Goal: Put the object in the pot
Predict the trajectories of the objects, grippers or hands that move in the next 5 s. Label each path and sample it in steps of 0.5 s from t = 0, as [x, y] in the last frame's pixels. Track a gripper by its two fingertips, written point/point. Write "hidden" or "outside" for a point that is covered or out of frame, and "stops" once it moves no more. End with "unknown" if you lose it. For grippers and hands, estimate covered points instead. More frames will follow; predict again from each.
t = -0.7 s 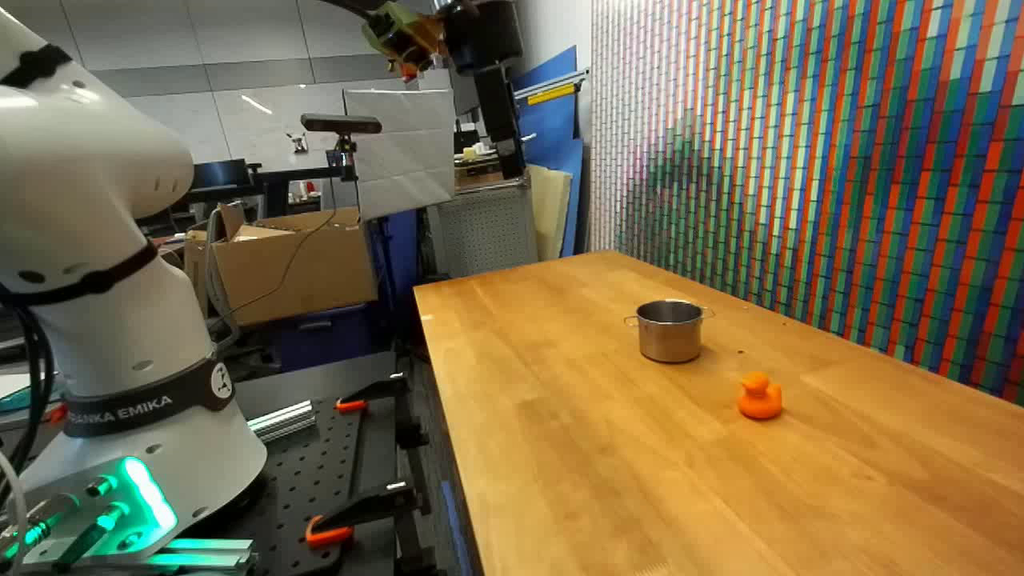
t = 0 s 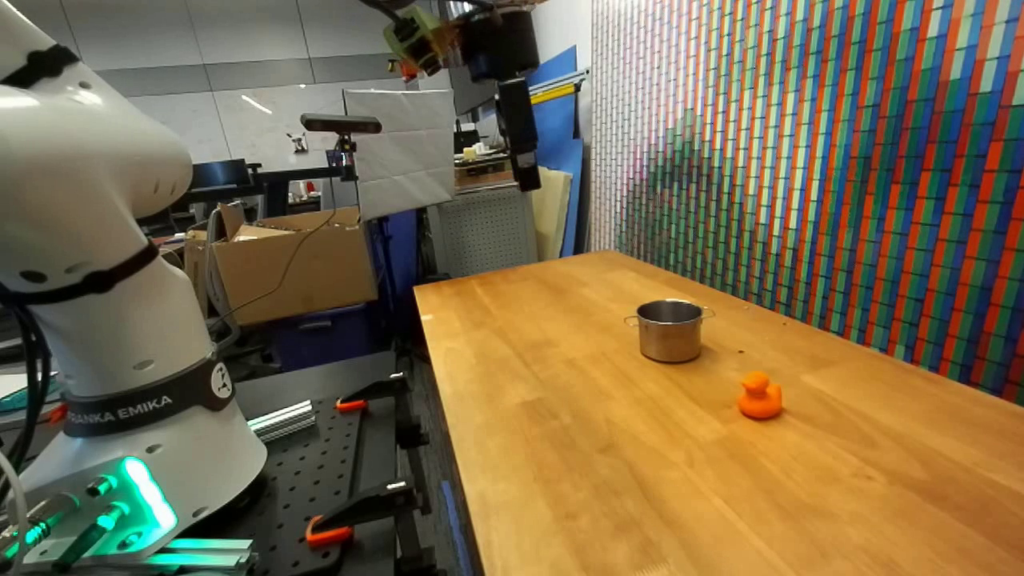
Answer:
orange rubber duck: [760, 397] [760, 397] [760, 397] [760, 397] [758, 390] [754, 373] [750, 356] [729, 348] [701, 342] [674, 336] [670, 336]
gripper: [532, 189]/[524, 182] [646, 232]/[608, 212] [721, 285]/[671, 260] [768, 348]/[710, 319] [792, 402]/[730, 368] [771, 420]/[737, 398] [772, 399]/[746, 383] [723, 308]/[702, 296] [683, 285]/[666, 274] [681, 296]/[650, 273] [687, 253]/[652, 232]

